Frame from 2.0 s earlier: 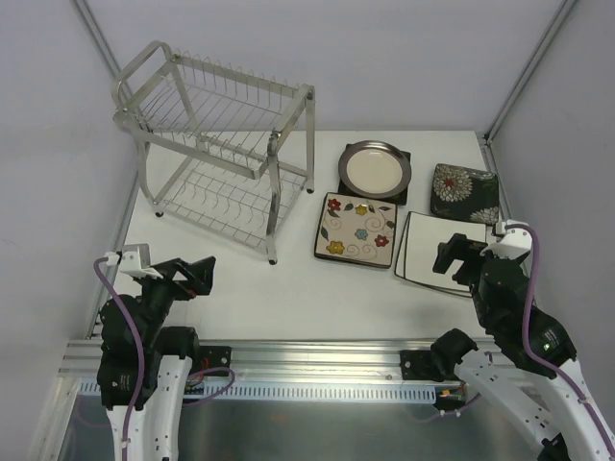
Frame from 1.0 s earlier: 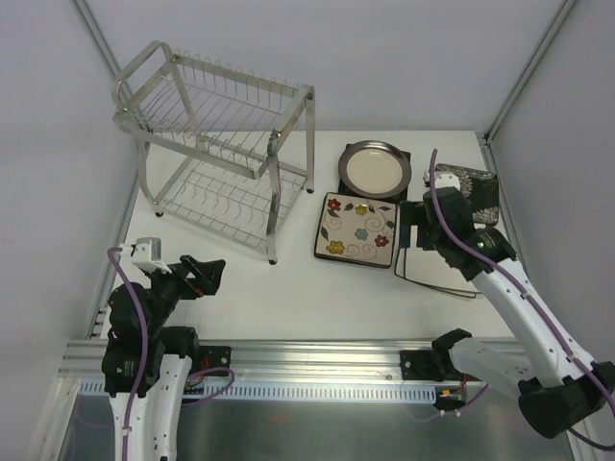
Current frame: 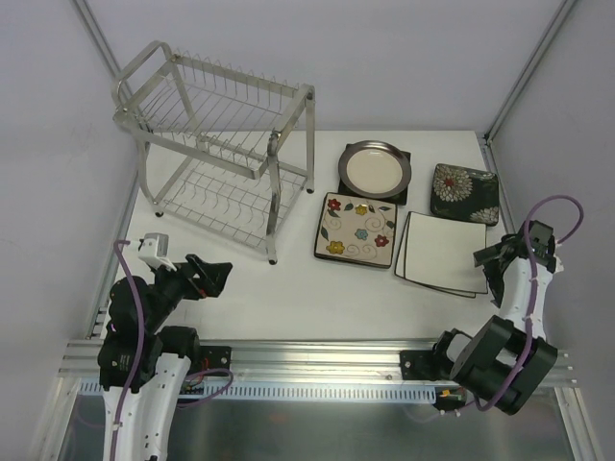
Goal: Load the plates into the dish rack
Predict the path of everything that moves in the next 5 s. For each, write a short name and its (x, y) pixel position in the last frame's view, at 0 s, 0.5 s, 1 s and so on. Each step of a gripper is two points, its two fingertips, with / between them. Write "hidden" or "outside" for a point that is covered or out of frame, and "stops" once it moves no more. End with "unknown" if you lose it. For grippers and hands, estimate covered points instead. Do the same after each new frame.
white square plate with black rim: (445, 253) (445, 253) (445, 252) (444, 251) (443, 248) (439, 245) (434, 243) (430, 240) (429, 238) stops
white square plate with black rim: (439, 255) (439, 255) (439, 255) (438, 255) (438, 253) (435, 250) (433, 247) stops
robot's left gripper: (201, 262)/(230, 262) (203, 262)/(231, 263) (205, 263)/(234, 266) (207, 264)/(235, 267) (209, 265)/(237, 268) (210, 265)/(237, 269) (211, 267)/(238, 271) (213, 268)/(239, 272) (215, 269)/(241, 273) (217, 265)/(242, 264) (217, 262)/(241, 258)
robot's right gripper: (479, 267)/(494, 299) (477, 274)/(482, 303) (479, 271)/(481, 290) (477, 275)/(479, 286) (479, 272)/(480, 280) (473, 269)/(473, 274) (466, 269)/(467, 273) (461, 266)/(461, 269) (461, 261)/(461, 263) (462, 256)/(462, 258) (467, 253)/(467, 255)

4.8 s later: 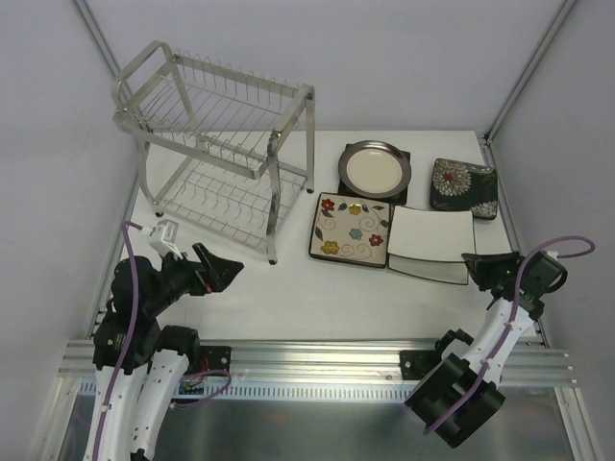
white square plate with black rim: (431, 234) (433, 234) (427, 230) (412, 221) (380, 222) (358, 224) (347, 225) (341, 226) (339, 225) (337, 228) (335, 237)
robot's left gripper: (217, 265)/(242, 262) (224, 264)/(245, 256) (243, 270)/(260, 259) (274, 276)/(297, 264) (284, 257)/(305, 243) (296, 253)/(318, 237) (307, 243)/(324, 227) (312, 241)/(325, 227) (318, 238)/(324, 231) (318, 233)/(319, 231) (311, 240)/(312, 238)
robot's right gripper: (465, 254)/(465, 255) (466, 253)/(466, 254) (470, 242)/(470, 243) (452, 232)/(452, 233) (421, 228)/(422, 229) (406, 226)/(407, 227) (395, 228)/(396, 228) (392, 229)/(393, 229) (393, 226)/(393, 227) (392, 229)/(392, 230) (390, 244)/(395, 248)

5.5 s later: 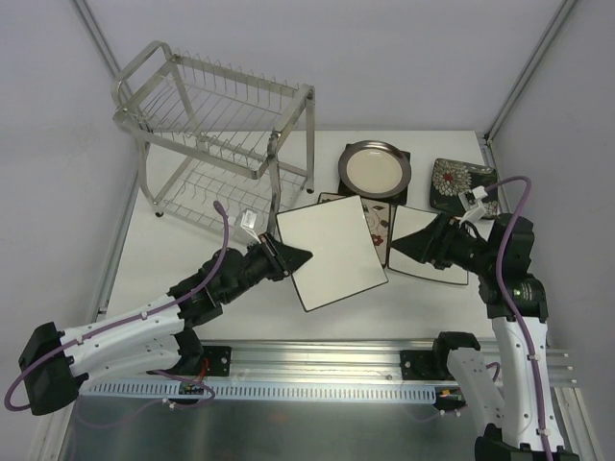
white square plate with black rim: (332, 253) (332, 211) (332, 170) (298, 93) (221, 41) (145, 24) (128, 26) (126, 28) (127, 34) (133, 44) (137, 51)
robot's left gripper: (308, 252)/(311, 252) (307, 248)/(310, 249) (301, 178)/(303, 179) (275, 86)/(278, 88) (203, 37)/(207, 38) (117, 16)/(121, 16) (106, 23)/(110, 24) (103, 24)/(108, 25) (104, 27)/(108, 28) (110, 40)/(115, 40) (115, 48)/(119, 49)
robot's right gripper: (393, 242)/(406, 246) (408, 235)/(428, 238) (423, 238)/(454, 243) (421, 247)/(453, 251) (403, 260)/(433, 252) (391, 247)/(420, 238) (377, 232)/(403, 224) (373, 229)/(398, 220) stops

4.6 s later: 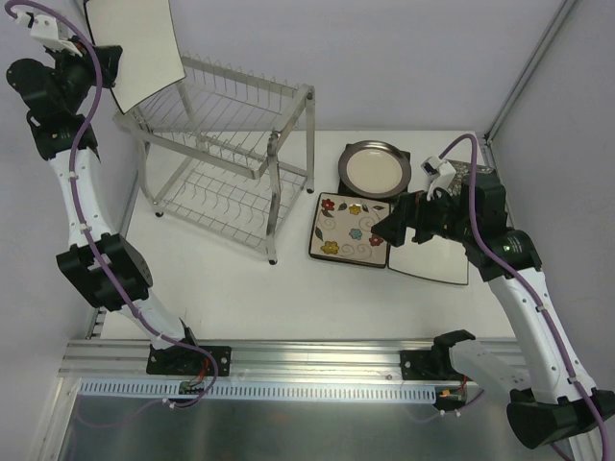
white square plate with black rim: (135, 46) (137, 52) (137, 55) (136, 58) stops
robot's left gripper: (112, 42)/(116, 43) (115, 50)/(120, 51) (116, 61)/(121, 62) (117, 64)/(121, 65) (111, 66)/(119, 67) (97, 68)/(129, 68) (93, 80)/(129, 74) (112, 117)/(136, 97) (118, 164)/(146, 144) (177, 236)/(205, 226) (206, 265)/(234, 264)
robot's right gripper: (373, 228)/(398, 220) (373, 229)/(398, 220) (373, 229)/(399, 221) (374, 231)/(399, 222) (375, 234)/(400, 226) (376, 234)/(401, 225) (378, 232)/(404, 225) (387, 227)/(417, 221) (408, 239)/(441, 234) (419, 262)/(453, 269) (434, 263)/(465, 282)

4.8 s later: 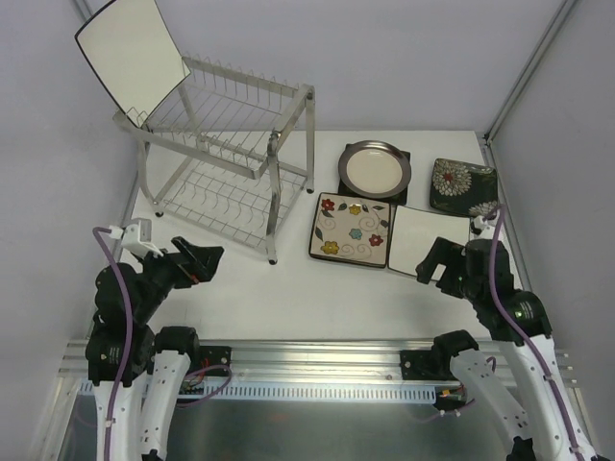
white square plate with black rim: (429, 245) (429, 245) (429, 245) (429, 245) (428, 245) (428, 243) (427, 243) (434, 241) (440, 224) (411, 212) (381, 221)
robot's left gripper: (193, 251)/(221, 246) (212, 273)/(238, 274) (213, 273)/(239, 276) (214, 272)/(241, 274) (211, 269)/(239, 271) (211, 268)/(239, 271) (211, 268)/(239, 271) (215, 269)/(243, 272) (227, 267)/(251, 265) (242, 262)/(258, 252) (265, 263)/(280, 252)
robot's right gripper: (420, 267)/(454, 279) (448, 260)/(474, 286) (460, 259)/(473, 289) (455, 261)/(462, 289) (453, 253)/(459, 277) (454, 259)/(456, 271) (452, 267)/(453, 270) (465, 262)/(465, 262) (474, 246)/(474, 247) (452, 226)/(452, 226) (423, 229)/(423, 229)

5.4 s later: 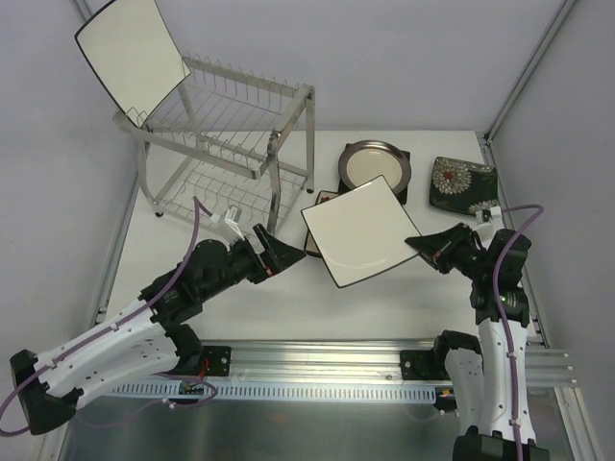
white square plate with black rim: (362, 231) (345, 243) (341, 239) (341, 234) (342, 235) (342, 238) (342, 241) (336, 247) (335, 199) (320, 108) (253, 40)
robot's left gripper: (285, 262)/(304, 252) (304, 255)/(323, 247) (305, 253)/(319, 245) (310, 249)/(317, 243) (314, 245)/(318, 242) (316, 241)/(317, 240) (314, 244)/(315, 244) (308, 251)/(310, 251) (307, 205)/(309, 207) (310, 124)/(313, 126) (234, 33)/(238, 34)
robot's right gripper: (407, 239)/(408, 239) (393, 247)/(393, 248) (391, 242)/(391, 242) (391, 238)/(391, 238) (392, 239)/(392, 239) (392, 238)/(392, 239) (390, 247)/(399, 257) (407, 244)/(431, 250) (423, 253)/(453, 264) (418, 254)/(447, 266) (410, 255)/(439, 264)

